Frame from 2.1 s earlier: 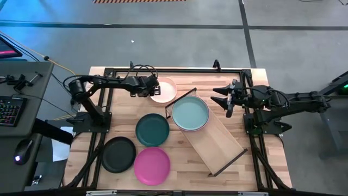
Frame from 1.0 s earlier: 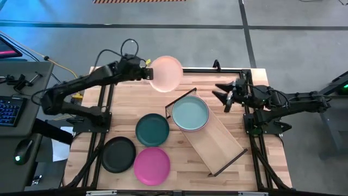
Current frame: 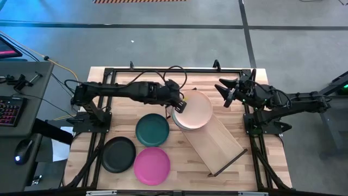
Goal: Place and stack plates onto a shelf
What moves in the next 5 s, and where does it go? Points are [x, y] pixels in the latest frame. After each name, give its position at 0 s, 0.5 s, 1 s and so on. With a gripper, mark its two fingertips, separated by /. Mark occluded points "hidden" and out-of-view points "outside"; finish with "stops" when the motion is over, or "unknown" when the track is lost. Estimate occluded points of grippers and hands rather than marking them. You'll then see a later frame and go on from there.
dark green plate: [152, 130] [152, 130] [152, 130] [152, 130] [152, 130] [152, 130] [152, 130] [152, 130] [152, 128] [153, 119] [173, 133]
robot's left gripper: [179, 98]/[179, 98] [177, 98]/[179, 99] [174, 91]/[178, 96] [169, 91]/[170, 95] [157, 89]/[157, 94] [154, 99]/[155, 102] [136, 121]/[140, 123] [136, 125]/[140, 126] [139, 124]/[139, 124] [135, 107]/[135, 107] [154, 121]/[154, 121]
robot's right gripper: [216, 85]/[219, 80] [215, 85]/[219, 81] [213, 90]/[216, 85] [206, 102]/[207, 96] [205, 102]/[206, 95] [205, 101]/[206, 95] [205, 102]/[206, 96] [205, 102]/[207, 95] [205, 100]/[207, 94] [206, 95]/[207, 91] [214, 121]/[211, 116]

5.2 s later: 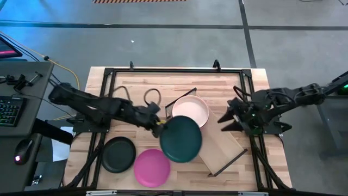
dark green plate: [181, 139] [188, 142] [195, 144] [200, 145] [203, 141] [214, 137] [219, 141] [218, 144] stops
robot's left gripper: [166, 127]/[166, 127] [181, 137]/[181, 137] [182, 134]/[182, 134] [186, 133]/[186, 133] [186, 131]/[186, 132] [169, 107]/[171, 109] [160, 111]/[161, 114] [173, 111]/[173, 112] [170, 99]/[170, 101] [154, 92]/[154, 94] [147, 94]/[147, 96]
robot's right gripper: [222, 129]/[219, 123] [231, 137]/[228, 131] [216, 138]/[218, 133] [212, 139]/[214, 135] [213, 136]/[213, 136] [230, 128]/[230, 128] [228, 132]/[228, 132] [228, 134]/[228, 134] [226, 134]/[228, 131] [230, 128]/[233, 123] [234, 124]/[237, 118]

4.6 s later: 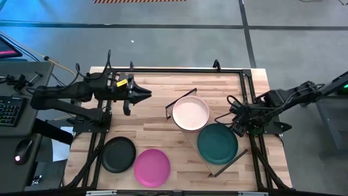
black plate: [118, 155] [118, 155] [118, 155] [118, 155] [118, 155] [118, 155] [118, 154] [118, 154] [121, 156] [131, 134] [155, 117]
magenta plate: [152, 168] [152, 168] [152, 168] [152, 168] [152, 168] [152, 168] [152, 168] [152, 168] [154, 169] [160, 170] [161, 170]
robot's left gripper: [152, 92]/[152, 94] [146, 93]/[146, 93] [147, 90]/[147, 90] [155, 106]/[155, 106] [155, 105]/[155, 105] [147, 118]/[147, 120] [126, 137]/[126, 142] [126, 132]/[126, 138] [125, 138]/[125, 142] [124, 120]/[124, 120] [137, 103]/[137, 103]
robot's right gripper: [230, 127]/[233, 122] [234, 121]/[238, 116] [233, 116]/[237, 111] [231, 110]/[235, 107] [228, 111]/[228, 111] [224, 106]/[224, 106] [225, 103]/[225, 103] [224, 104]/[224, 104] [224, 104]/[224, 104] [224, 105]/[224, 105] [215, 111]/[216, 107]

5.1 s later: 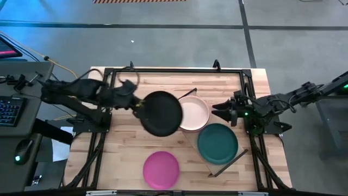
black plate: [160, 114] [181, 116] [188, 116] [196, 114] [210, 122] [220, 144] [219, 142] [217, 144] stops
robot's left gripper: [144, 102]/[145, 102] [174, 104]/[174, 104] [176, 100]/[178, 102] [177, 92]/[179, 95] [151, 70]/[152, 75] [153, 85]/[155, 90] [155, 86]/[157, 91] [156, 87]/[157, 92] [155, 94]/[155, 100] [160, 107]/[160, 112] [161, 96]/[162, 102]
robot's right gripper: [213, 111]/[213, 107] [205, 116]/[205, 113] [204, 116]/[204, 115] [209, 110]/[209, 110] [223, 110]/[223, 110] [228, 126]/[228, 126] [227, 125]/[227, 125] [227, 129]/[229, 124] [223, 118]/[225, 112] [219, 115]/[222, 107] [212, 102]/[214, 95]

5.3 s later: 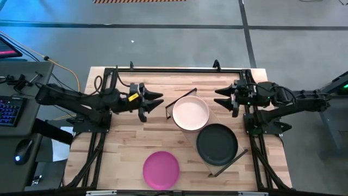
magenta plate: [161, 170] [161, 170] [161, 170] [161, 170] [161, 170] [161, 171] [157, 152] [156, 127] [173, 122] [204, 133] [210, 137]
robot's left gripper: [163, 95]/[164, 100] [164, 101]/[164, 105] [155, 156]/[157, 160] [148, 157]/[152, 160] [146, 155]/[150, 158] [149, 161]/[152, 163] [140, 147]/[140, 147] [138, 119]/[138, 119] [157, 113]/[157, 113] [191, 120]/[191, 120] [202, 127]/[203, 128]
robot's right gripper: [214, 99]/[215, 92] [215, 99]/[215, 92] [215, 99]/[216, 92] [214, 99]/[216, 93] [214, 100]/[216, 94] [214, 101]/[216, 94] [214, 102]/[216, 96] [214, 103]/[216, 96] [214, 102]/[216, 96] [223, 95]/[224, 89] [224, 95]/[224, 90]

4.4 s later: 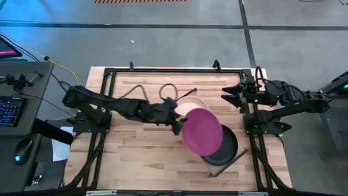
magenta plate: [202, 132] [209, 136] [216, 141] [217, 143] stops
robot's left gripper: [185, 118]/[185, 118] [202, 126]/[202, 126] [202, 129]/[203, 129] [201, 126]/[204, 130] [183, 91]/[185, 97] [172, 99]/[173, 104] [167, 98]/[166, 103] [166, 94]/[166, 100] stops
robot's right gripper: [221, 96]/[222, 90] [224, 95]/[224, 90] [224, 96]/[224, 90] [224, 95]/[225, 90] [221, 97]/[222, 91] [220, 98]/[220, 92] [221, 103]/[220, 96] [220, 104]/[220, 96] [224, 102]/[223, 94] [228, 100]/[227, 100] [230, 100]/[230, 100]

